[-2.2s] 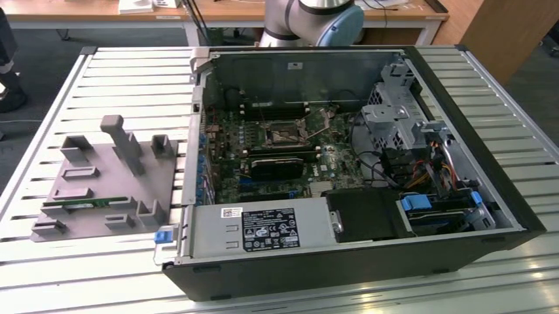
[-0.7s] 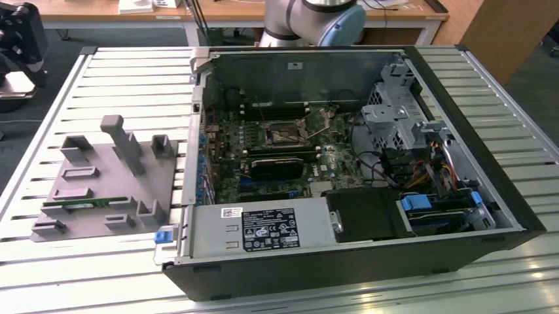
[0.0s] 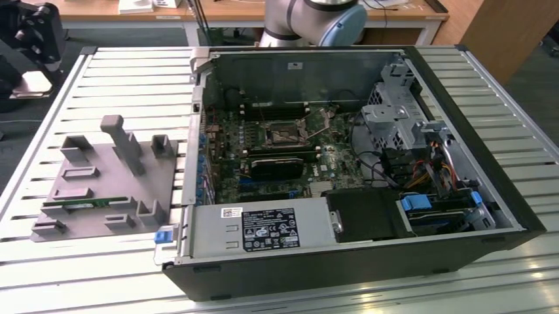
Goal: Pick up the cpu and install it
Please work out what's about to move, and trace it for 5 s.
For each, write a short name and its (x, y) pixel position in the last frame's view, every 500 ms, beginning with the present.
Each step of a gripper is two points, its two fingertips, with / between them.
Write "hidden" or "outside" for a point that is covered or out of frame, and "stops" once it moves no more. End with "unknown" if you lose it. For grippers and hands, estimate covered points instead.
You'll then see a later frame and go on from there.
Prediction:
silver cpu chip: (33, 85) (50, 84) (63, 83) (72, 83) (88, 82) (98, 82) (112, 82) (128, 81) (145, 80) (158, 80) (173, 78)
gripper: (57, 91)/(20, 92) (74, 91)/(37, 91) (87, 90)/(51, 91) (95, 90)/(59, 91) (109, 89)/(74, 90) (118, 89)/(83, 90) (132, 89)/(97, 89) (148, 88)/(114, 89) (164, 88)/(131, 88) (179, 87)/(146, 88) (192, 85)/(160, 86)

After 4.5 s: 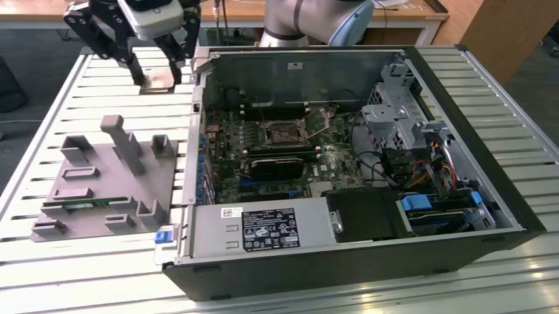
silver cpu chip: (158, 80) (173, 78) (186, 76) (198, 73) (209, 71) (221, 70) (233, 69) (247, 68) (262, 68) (277, 68) (288, 67)
gripper: (179, 87)/(146, 88) (192, 85)/(160, 86) (204, 83)/(172, 84) (215, 80)/(184, 81) (225, 77)/(195, 78) (236, 75)/(205, 76) (248, 74)/(219, 75) (262, 74)/(232, 75) (275, 73)/(247, 74) (290, 73)/(261, 75) (303, 72)/(275, 73)

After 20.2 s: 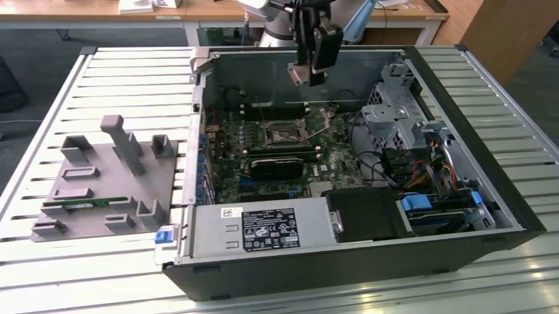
silver cpu chip: (306, 73) (306, 74) (305, 74) (305, 75) (305, 75) (304, 76) (302, 77) (301, 78) (300, 78) stops
gripper: (315, 90)/(305, 73) (314, 91)/(306, 74) (313, 93)/(307, 75) (311, 91)/(306, 73) (310, 92)/(304, 74) (308, 93)/(303, 75) (307, 94)/(301, 76) (306, 94)/(299, 77) (304, 94)/(297, 77) (302, 93)/(296, 76) (299, 91)/(294, 75)

